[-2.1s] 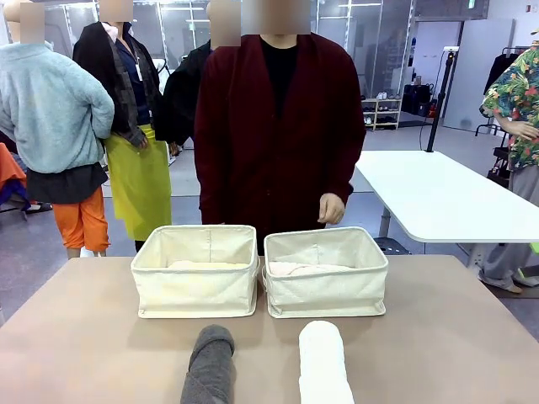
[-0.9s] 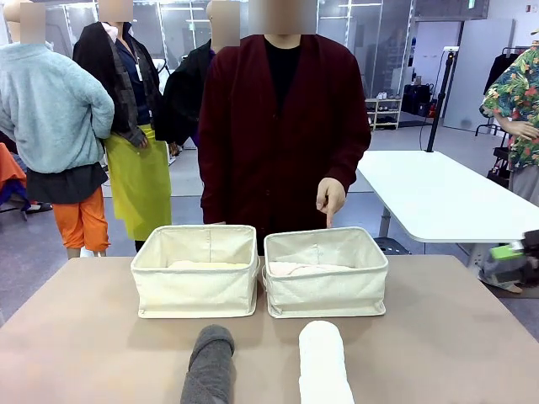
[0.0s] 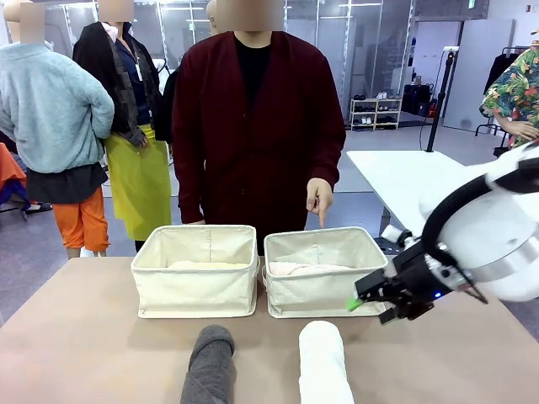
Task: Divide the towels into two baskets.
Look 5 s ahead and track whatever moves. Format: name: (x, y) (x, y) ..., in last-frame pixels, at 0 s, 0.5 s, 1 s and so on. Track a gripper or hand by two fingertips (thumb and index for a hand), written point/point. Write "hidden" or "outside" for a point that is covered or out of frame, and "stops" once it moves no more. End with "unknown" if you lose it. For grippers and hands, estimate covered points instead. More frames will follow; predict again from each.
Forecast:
white rolled towel: (325, 369) (325, 369) (325, 369) (324, 369) (323, 369) (328, 368) (357, 368) (389, 369) (390, 349) (367, 284) (342, 232)
robot's right gripper: (380, 321)/(349, 306) (354, 344)/(321, 332) (346, 357)/(311, 346) (334, 366)/(300, 358) (320, 370)/(301, 366) (316, 365)/(299, 364) (334, 356)/(320, 365) (359, 366)/(357, 385) (360, 357)/(359, 376) (338, 266)/(342, 283) (318, 232)/(321, 244)

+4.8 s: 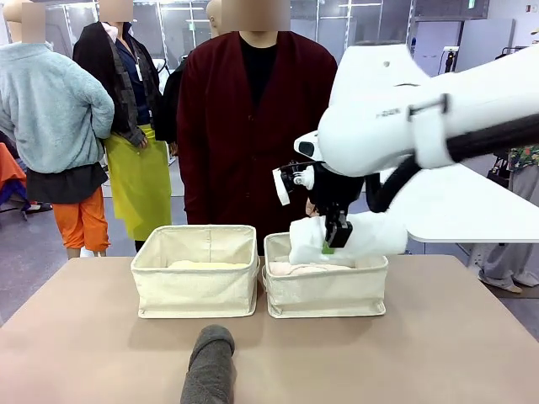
white rolled towel: (348, 238) (335, 228) (329, 240) (319, 260) (315, 268) stops
hand on the right: (307, 213)/(319, 233) (307, 212)/(319, 232) (307, 212)/(318, 230) (308, 213)/(318, 229) (307, 222)/(316, 234) (302, 233)/(312, 243) stops
robot's right gripper: (323, 238)/(326, 252) (315, 229)/(317, 239) (312, 230)/(315, 248) (311, 226)/(314, 246) (311, 225)/(314, 246) (311, 225)/(314, 247) (311, 225)/(314, 247) (338, 224)/(339, 243) (422, 219)/(420, 231) (522, 231)/(531, 218) outside

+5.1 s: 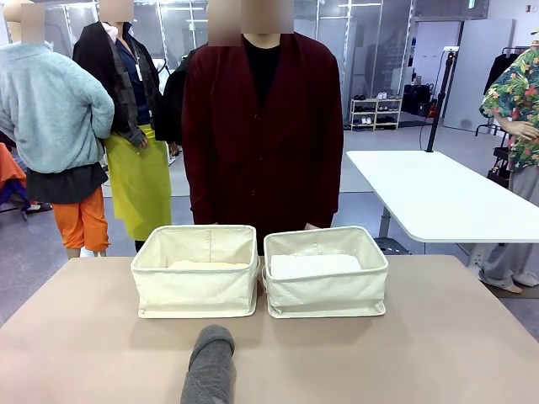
hand on the right: (304, 234)/(313, 244) (319, 235)/(327, 245) (331, 236)/(338, 245) (333, 236)/(341, 245) (324, 237)/(333, 247) (307, 234)/(316, 244) (301, 232)/(310, 242) stops
hand on the left: (217, 233)/(210, 243) (214, 221)/(202, 233) (211, 211)/(196, 226) (211, 212)/(196, 231) (207, 210)/(194, 231) (202, 211)/(189, 233) (198, 212)/(188, 235) (196, 212)/(186, 236) stops
robot's left gripper: outside outside outside outside (61, 298)/(53, 314) (138, 302)/(112, 317) (198, 324)/(164, 331) (216, 342)/(178, 348) (227, 364)/(188, 368) (228, 382)/(198, 383) (229, 382)/(214, 382)

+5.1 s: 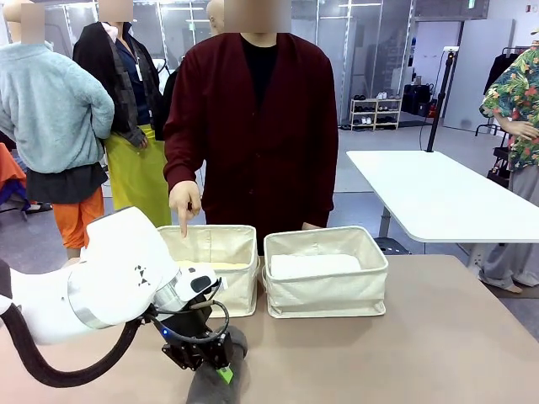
dark gray rolled towel: (216, 376) (174, 372) (129, 368) (99, 362) (122, 318) (162, 247) (176, 253) (190, 258) (199, 262) hidden hidden
hand on the left: (195, 212)/(184, 237) (195, 212)/(183, 237) (194, 212)/(183, 236) (195, 212)/(184, 236) (198, 210)/(187, 234) (200, 209)/(189, 231) (204, 214)/(193, 232) (209, 218)/(198, 232) (209, 222)/(199, 234) (210, 227)/(202, 239) (216, 233)/(207, 243)
robot's left gripper: (228, 381)/(216, 381) (219, 366)/(204, 361) (117, 385)/(117, 367) (105, 375)/(110, 356) (123, 328)/(130, 310) (161, 255)/(169, 241) (186, 235)/(192, 225) (187, 243)/(197, 227) (190, 245)/(202, 224) stops

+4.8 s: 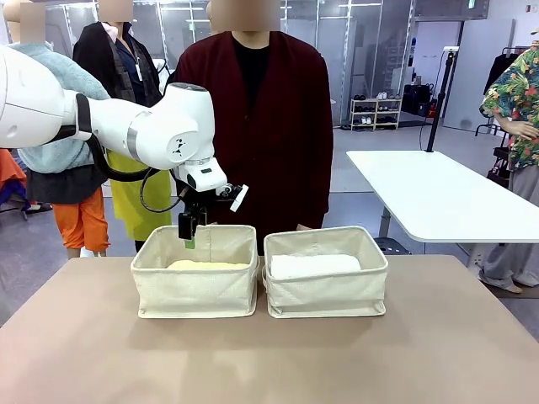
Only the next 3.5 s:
hand on the right: (296, 234)/(305, 244) (298, 237)/(307, 246) (302, 239)/(311, 248) (309, 239)/(318, 248) (312, 239)/(321, 248) (309, 239)/(318, 248) (304, 238)/(313, 247) (293, 237)/(302, 247)
hand on the left: (216, 232)/(207, 242) (215, 233)/(207, 243) (217, 234)/(210, 244) (223, 235)/(216, 244) (226, 234)/(218, 244) (223, 234)/(216, 244) (218, 234)/(211, 244) (207, 234)/(200, 244)
robot's left gripper: (191, 245)/(203, 223) (191, 244)/(203, 223) (175, 239)/(185, 217) (101, 270)/(120, 252) outside/(17, 271) outside outside outside

